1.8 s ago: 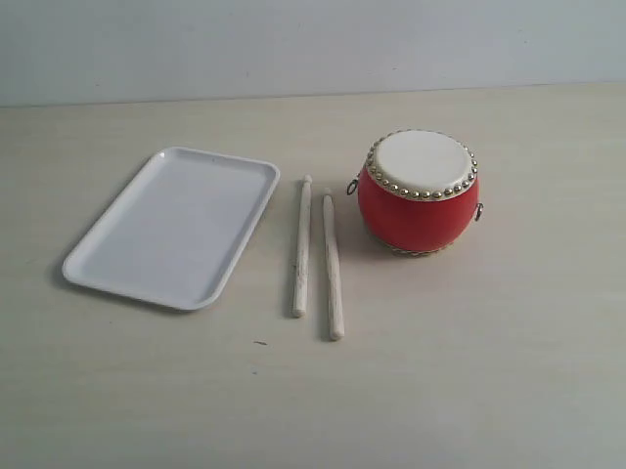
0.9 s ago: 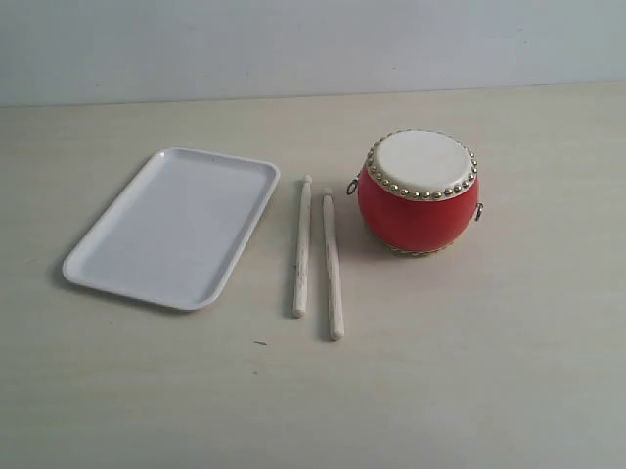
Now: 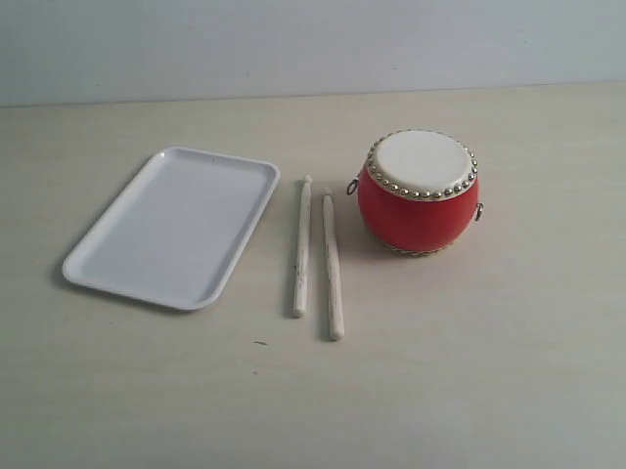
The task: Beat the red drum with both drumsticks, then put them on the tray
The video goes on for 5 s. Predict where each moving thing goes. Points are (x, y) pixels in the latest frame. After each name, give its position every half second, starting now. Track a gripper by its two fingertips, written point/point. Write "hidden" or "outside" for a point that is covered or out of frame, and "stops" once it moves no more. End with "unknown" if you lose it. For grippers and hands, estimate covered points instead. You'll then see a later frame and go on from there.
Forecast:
robot's left gripper: outside outside outside outside outside outside (58, 183)/(99, 181) (216, 228)/(270, 227) (262, 275)/(317, 281) (264, 288)/(318, 295) (260, 297)/(310, 304)

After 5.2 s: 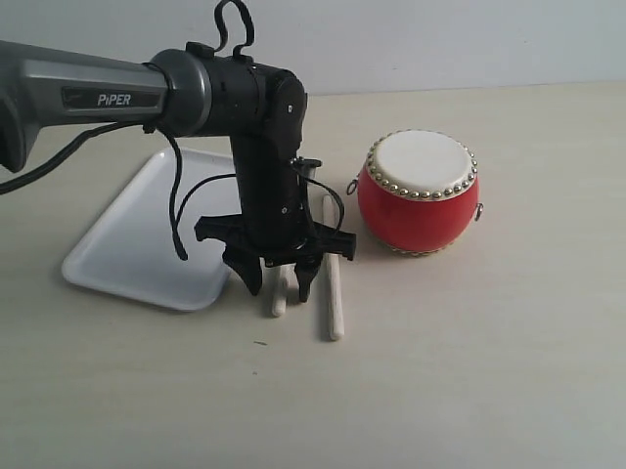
wooden drumstick: (292, 246) (294, 246) (295, 246) (295, 246) (295, 245) (281, 219) (240, 131) hidden hidden hidden hidden
robot's left gripper: (260, 297)/(310, 304) (259, 293)/(308, 300) (269, 272)/(317, 279) (268, 271)/(316, 278) (269, 277)/(302, 282) (274, 260)/(290, 264) (216, 125)/(234, 128) outside/(20, 65) outside outside outside

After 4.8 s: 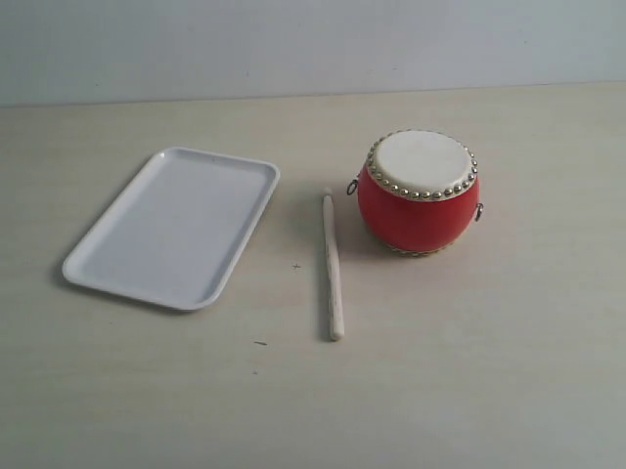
wooden drumstick: hidden hidden hidden hidden hidden hidden hidden hidden hidden (226, 191) (239, 188)
wooden drumstick: (333, 265) (333, 265) (333, 265) (333, 265) (333, 265) (333, 265) (333, 265) (330, 261) (300, 191) (446, 154) (514, 175)
robot's left gripper: outside outside outside outside outside outside outside outside outside (150, 268)/(165, 278) (206, 232)/(219, 242)
robot's right gripper: outside outside (432, 206)/(432, 206) (319, 304)/(326, 302) (321, 295)/(360, 290) (316, 300)/(355, 297) (321, 299)/(359, 294) (329, 303)/(354, 300) (299, 235)/(317, 233) (438, 162)/(458, 157) (566, 243)/(584, 235)

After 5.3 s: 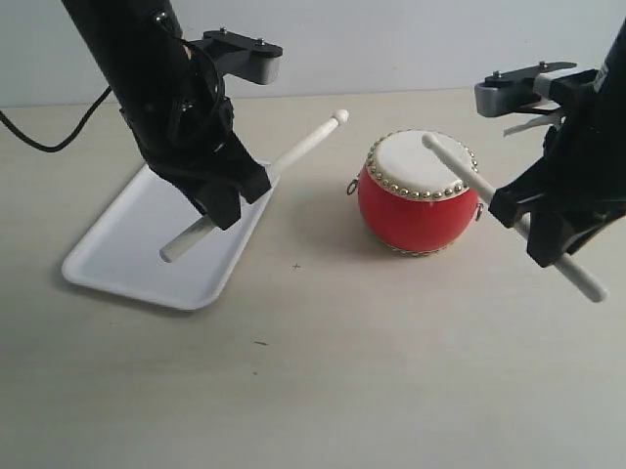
wooden drumstick: (254, 186) (281, 183) (309, 180) (323, 195) (319, 178) (323, 125) (331, 189) (330, 153) (331, 153) (327, 213) (241, 149)
wooden drumstick: (515, 219) (539, 197) (563, 175) (575, 162) (554, 189) (544, 194) (571, 128) (536, 208) (537, 224) (562, 161) (450, 161)
robot's left gripper: (218, 215)/(231, 225) (220, 216)/(233, 225) (240, 221)/(253, 231) (302, 160)/(316, 170) (286, 224)/(298, 234) (278, 160)/(291, 171) (300, 246)/(311, 257) (297, 182)/(309, 195) (284, 138)/(298, 151) (291, 288)/(301, 300) (215, 195)/(229, 208)
robot's right gripper: (538, 262)/(555, 255) (533, 282)/(549, 275) (583, 208)/(601, 200) (610, 220)/outside (594, 223)/(613, 216) (545, 298)/(561, 293) (594, 190)/(613, 182) (525, 237)/(541, 233) (544, 296)/(561, 291) (582, 264)/(600, 257) (458, 233)/(474, 231)

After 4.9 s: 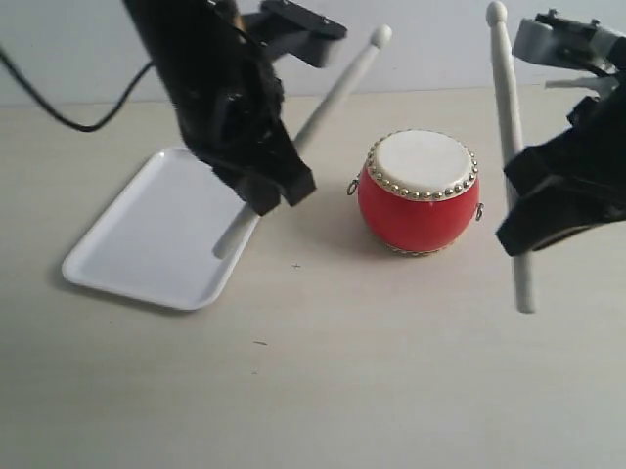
wooden drumstick: (300, 145) (2, 166) hidden hidden hidden (0, 225) (0, 221) (0, 220) (31, 199) (123, 194) (146, 199)
wooden drumstick: (512, 158) (202, 174) (199, 222) (200, 228) (210, 231) (214, 234) (213, 239) (214, 242) (228, 244) (215, 242) (221, 243)
robot's left gripper: (256, 198)/(269, 210) outside/(1, 311) outside outside outside outside outside/(3, 284) outside/(4, 285) (24, 278)/(41, 288) (93, 259)/(108, 264) (130, 231)/(143, 233)
robot's right gripper: (505, 250)/(522, 247) (185, 221)/(202, 226) (166, 240)/(181, 248) (172, 255)/(186, 263) (186, 261)/(201, 268) (187, 261)/(202, 268) (184, 263)/(208, 276) (177, 229)/(203, 243) (228, 204)/(258, 208) (268, 159)/(299, 157) (267, 160)/(298, 156)

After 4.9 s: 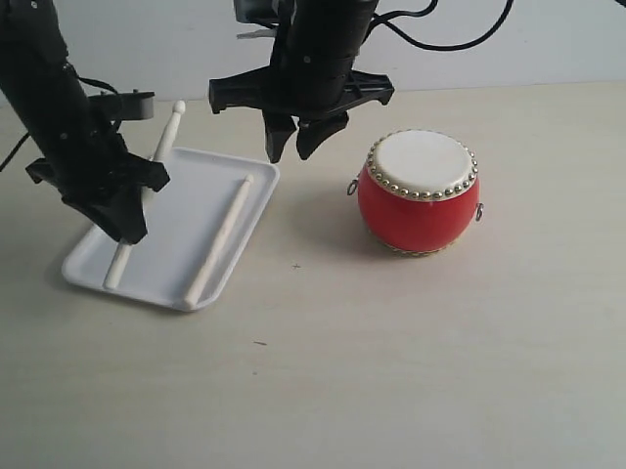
wooden drumstick: (145, 197) (149, 204) (146, 203) (157, 225) (164, 237) stops
wooden drumstick: (219, 242) (227, 243) (217, 242) (221, 242) (221, 242) (217, 242) (218, 242) (217, 242) (209, 235) (209, 232) (214, 232)
robot's left gripper: (127, 240)/(140, 242) (131, 243)/(144, 245) (128, 243)/(141, 245) (123, 242)/(144, 246) (68, 189)/(69, 189) outside outside outside outside stops
robot's right gripper: (269, 159)/(300, 156) (264, 158)/(296, 155) (263, 157)/(295, 153) (262, 156)/(294, 152) (220, 205)/(252, 203) (181, 240)/(217, 243) (195, 236)/(230, 240) (198, 242)/(231, 248) (185, 235)/(217, 243) (175, 221)/(207, 231) (125, 212)/(159, 223)

